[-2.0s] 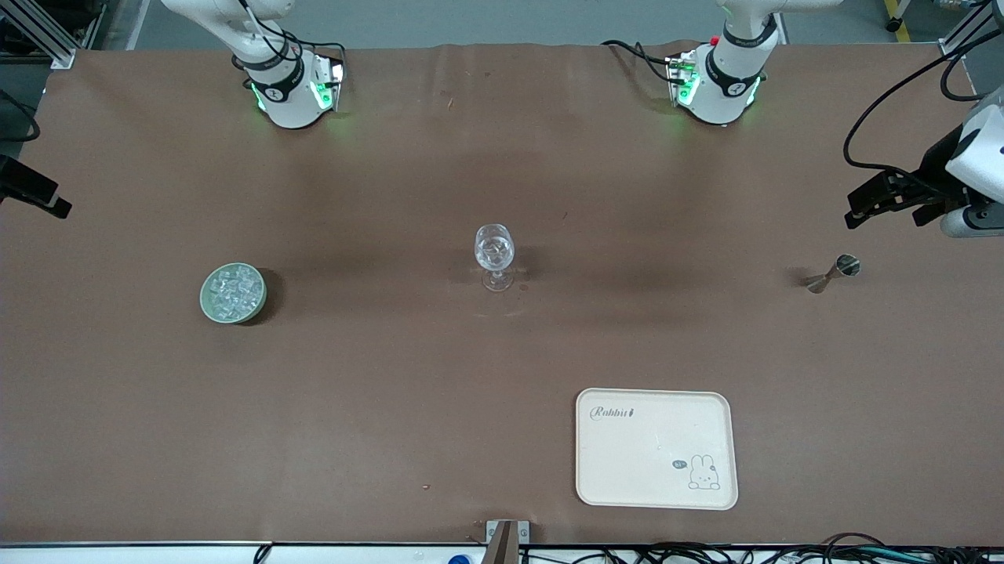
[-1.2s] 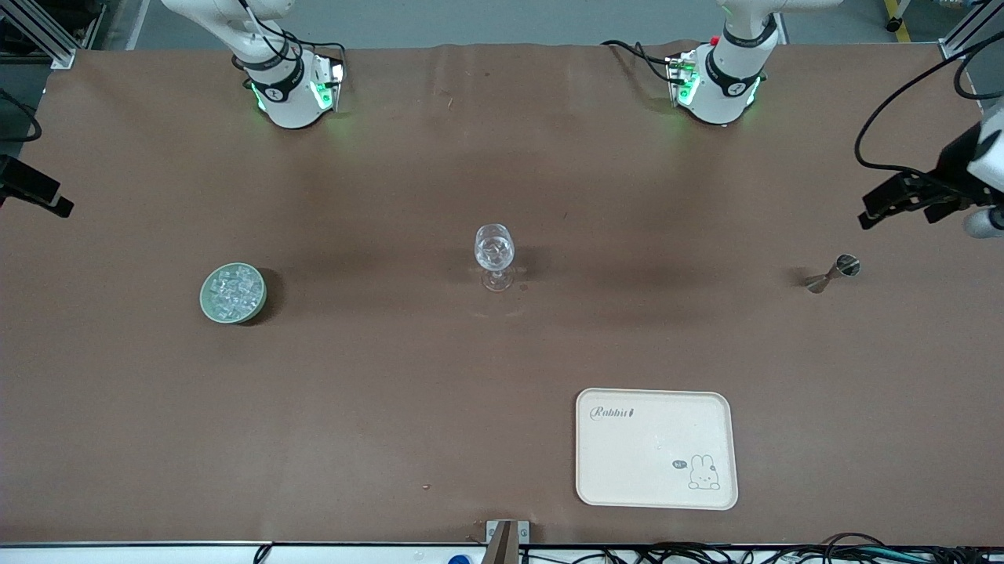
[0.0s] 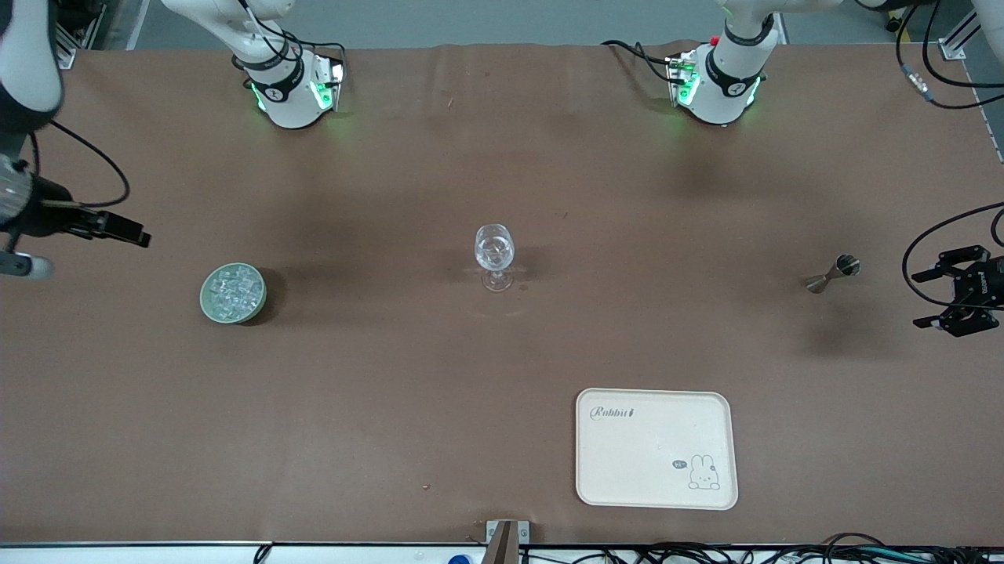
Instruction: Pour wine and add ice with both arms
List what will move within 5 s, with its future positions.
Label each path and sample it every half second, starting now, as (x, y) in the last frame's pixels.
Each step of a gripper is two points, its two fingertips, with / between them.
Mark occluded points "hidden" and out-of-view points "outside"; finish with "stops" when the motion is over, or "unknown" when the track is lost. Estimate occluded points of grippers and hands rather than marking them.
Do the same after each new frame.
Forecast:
steel jigger: (833, 274) (833, 274) (833, 274) (833, 274) (833, 274) (833, 275) (832, 279) (836, 278) (818, 264) (799, 249) (786, 236)
robot's left gripper: (916, 323)/(914, 281) (891, 309)/(891, 270) (863, 302)/(864, 264) (839, 296)/(838, 259) (833, 296)/(829, 259) (829, 293)/(826, 264) (825, 285)/(823, 276) (838, 288)/(836, 278) (809, 283)/(809, 272) (784, 263)/(784, 251) (785, 243)/(786, 231)
robot's right gripper: (93, 233)/(144, 241) (165, 254)/(210, 259) (202, 265)/(242, 269) (222, 274)/(255, 277) (230, 276)/(259, 279) (235, 277)/(255, 279) (240, 278)/(249, 279) (241, 279)/(246, 279) (233, 280)/(248, 281) (225, 287)/(248, 288) (231, 289)/(245, 289)

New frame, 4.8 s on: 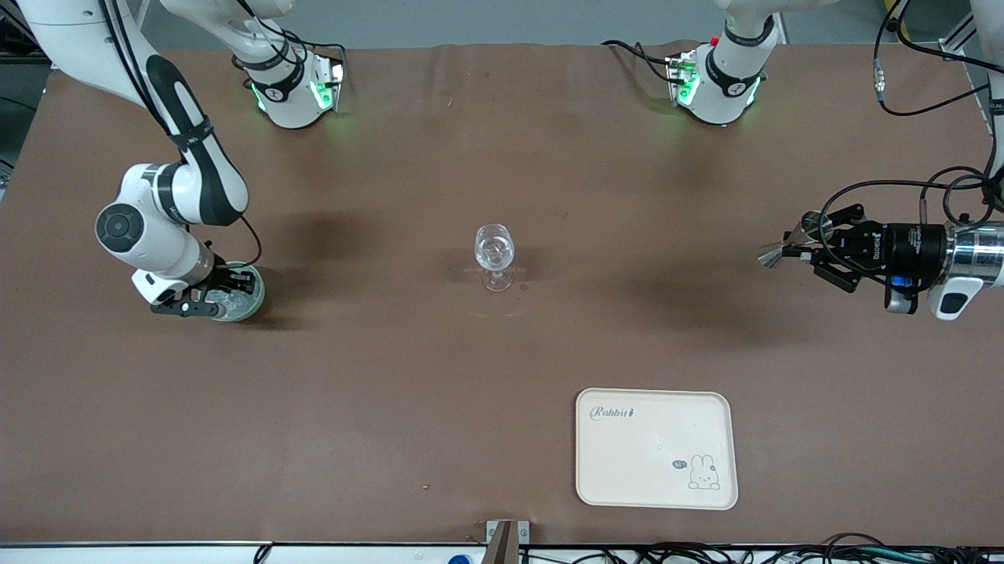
steel jigger: (789, 241) (782, 230) (714, 230) (644, 228) (589, 220) (562, 220) (539, 232) (521, 244) (522, 258) stops
clear ice cube: (232, 291) (232, 291) (198, 284) (138, 266) (41, 232) (42, 230) (47, 229) stops
robot's left gripper: (781, 250)/(782, 238) (776, 238)/(778, 227) (722, 238)/(725, 227) (627, 239)/(631, 228) (584, 232)/(588, 222) (559, 233)/(564, 224) (537, 248)/(540, 238) (526, 260)/(530, 250) stops
robot's right gripper: (228, 288)/(248, 289) (231, 289)/(245, 289) (205, 282)/(219, 283) (128, 262)/(146, 264) (30, 219)/(52, 222) (33, 221)/(55, 224) (39, 222)/(61, 224) stops

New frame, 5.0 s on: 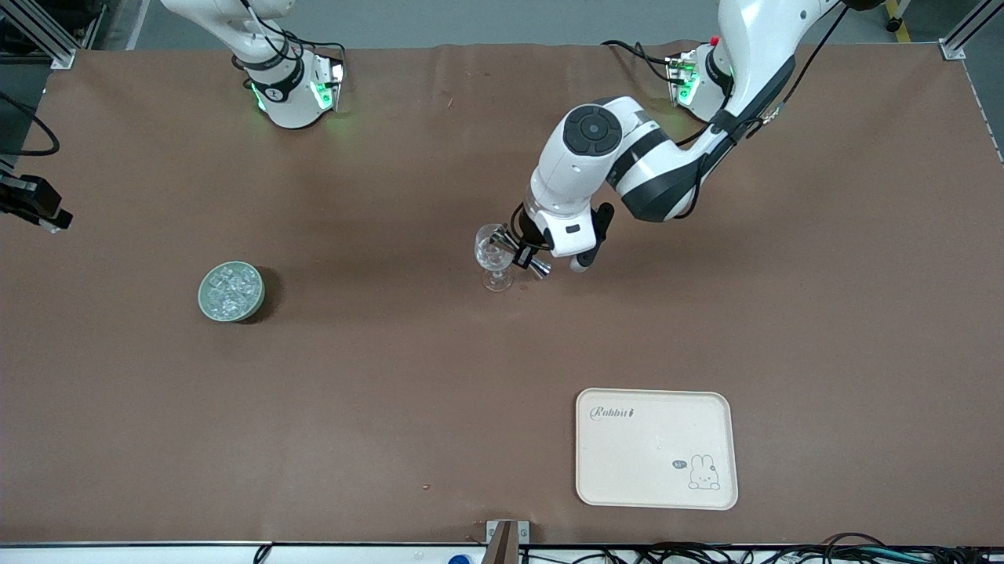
steel jigger: (522, 254) (512, 238) (540, 256) (590, 294) (638, 353) (659, 397) (696, 402) (704, 406) stops
clear ice cube: (53, 229) (90, 221) (202, 206) (359, 188) (458, 209) (493, 225) (499, 230) (499, 232) (496, 242) (494, 251) (494, 251)
robot's left gripper: (520, 260)/(524, 251) (514, 244)/(518, 236) (533, 261)/(536, 251) (588, 306)/(589, 295) (638, 362)/(636, 351) (655, 406)/(651, 396) (691, 411)/(688, 401) (705, 412)/(701, 403) (707, 421)/(698, 404) (749, 435)/(728, 391) (765, 406)/(763, 364)
robot's right gripper: (46, 219)/(68, 222) (68, 211)/(90, 213) (172, 199)/(192, 205) (362, 172)/(379, 179) (456, 202)/(471, 210) (490, 211)/(504, 219) (494, 219)/(507, 226) (494, 219)/(508, 227) (490, 218)/(510, 229) (459, 211)/(498, 235) (294, 198)/(346, 228)

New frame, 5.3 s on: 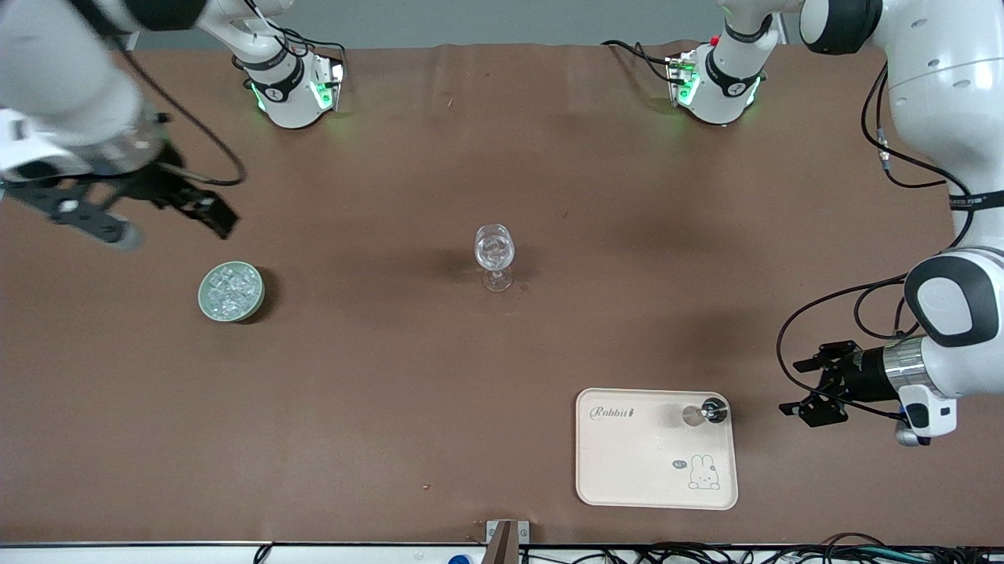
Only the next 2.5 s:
robot's left gripper: (782, 408)/(794, 369) (829, 400)/(845, 364) (837, 323)/(888, 314) (816, 247)/(875, 250) (806, 231)/(869, 236) (813, 240)/(876, 244)
robot's right gripper: (171, 205)/(229, 232) (20, 203)/(84, 222) (11, 213)/(75, 229) (20, 215)/(82, 228) stops

